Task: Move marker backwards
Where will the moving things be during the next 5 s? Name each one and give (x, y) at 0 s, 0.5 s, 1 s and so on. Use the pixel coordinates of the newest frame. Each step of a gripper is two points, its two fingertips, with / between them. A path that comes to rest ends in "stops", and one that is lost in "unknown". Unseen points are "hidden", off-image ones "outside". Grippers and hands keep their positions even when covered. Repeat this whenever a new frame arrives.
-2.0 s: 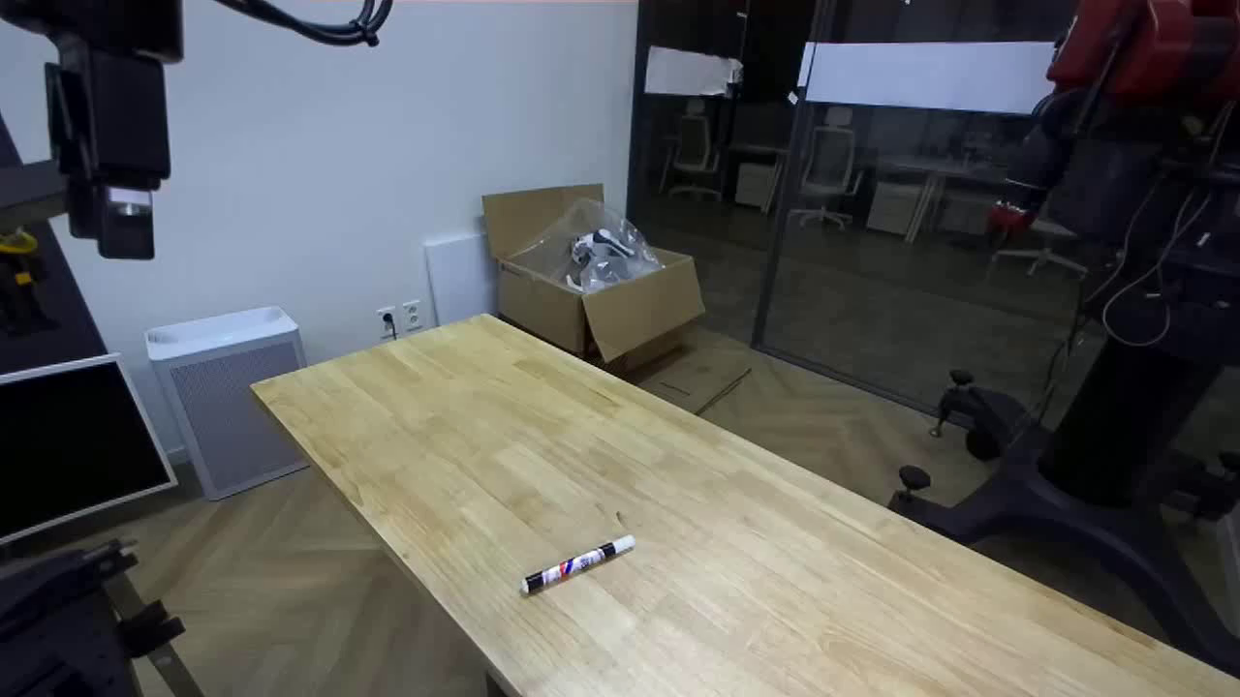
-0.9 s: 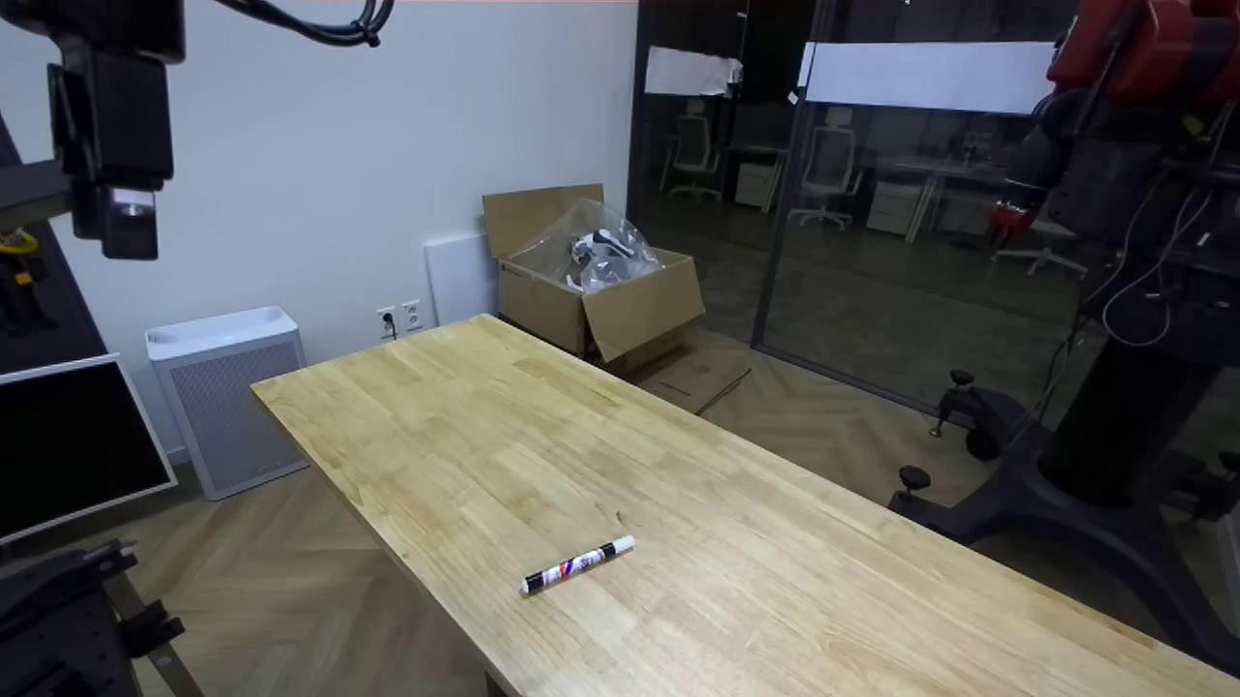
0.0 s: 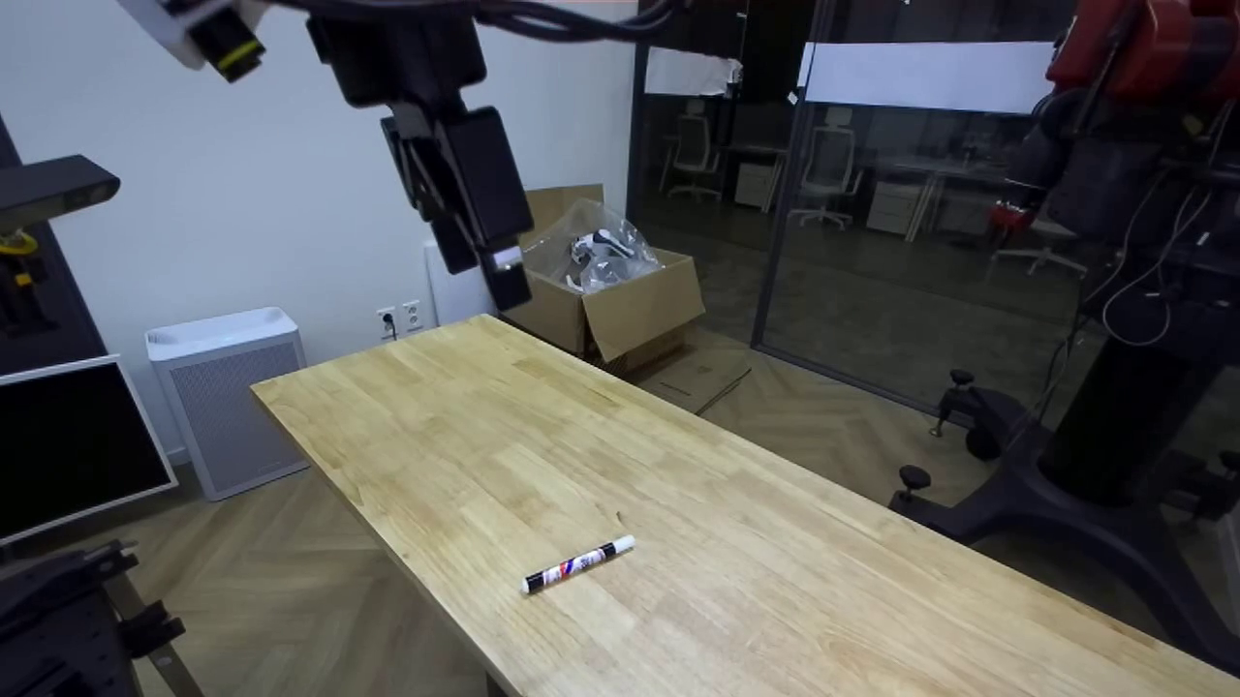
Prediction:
gripper: (515, 297)/(467, 266) (538, 325)/(490, 286) (577, 378)/(507, 335) (646, 420)/(569, 385) (654, 424)/(597, 392) (653, 430)/(597, 400) (607, 452)/(561, 425) (586, 459)/(541, 430) (576, 493)/(542, 455) (533, 529)/(518, 474) (509, 544)/(499, 479)

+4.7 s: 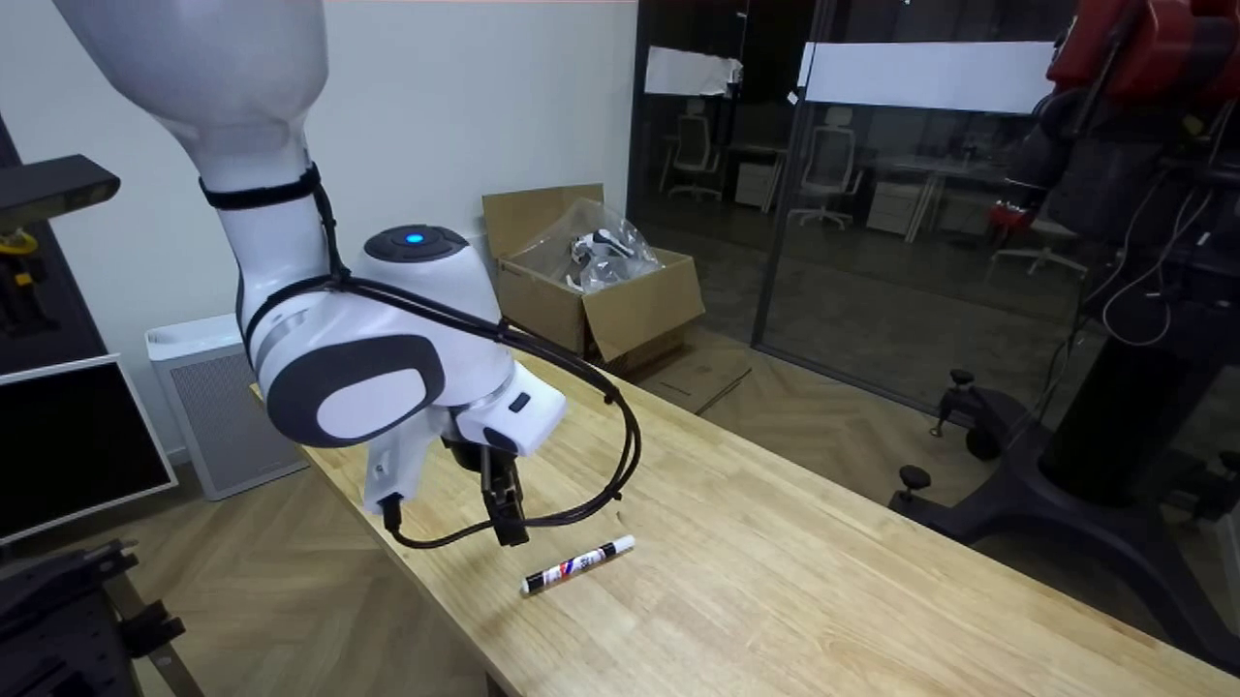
black and white marker: (577, 565) (577, 565) (577, 565) (577, 565) (577, 565) (577, 565) (577, 565) (579, 564) (594, 562) (613, 561) (632, 560)
gripper: (521, 537)/(511, 476) (507, 546)/(497, 481) (499, 603)/(481, 534) (545, 638)/(514, 564) (568, 622)/(534, 553) (631, 589)/(588, 529) (635, 569)/(594, 519) (635, 555)/(605, 521) (626, 533)/(617, 524) (627, 532)/(620, 525) (683, 539)/(675, 531)

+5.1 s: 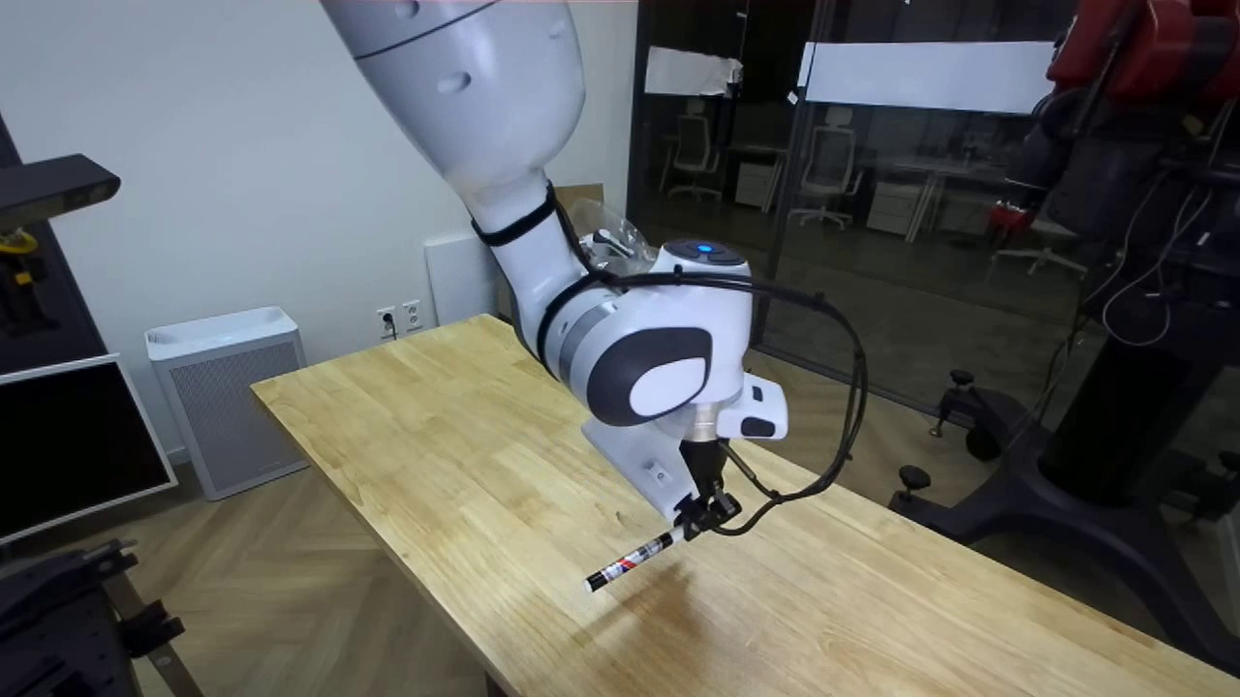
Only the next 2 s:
black and white marker: (639, 556) (668, 523) (693, 498) (688, 513) (684, 525)
gripper: (691, 535)/(683, 527) (731, 488)/(722, 482) (734, 474)/(725, 468) (719, 488)/(711, 482) (729, 490)/(706, 475)

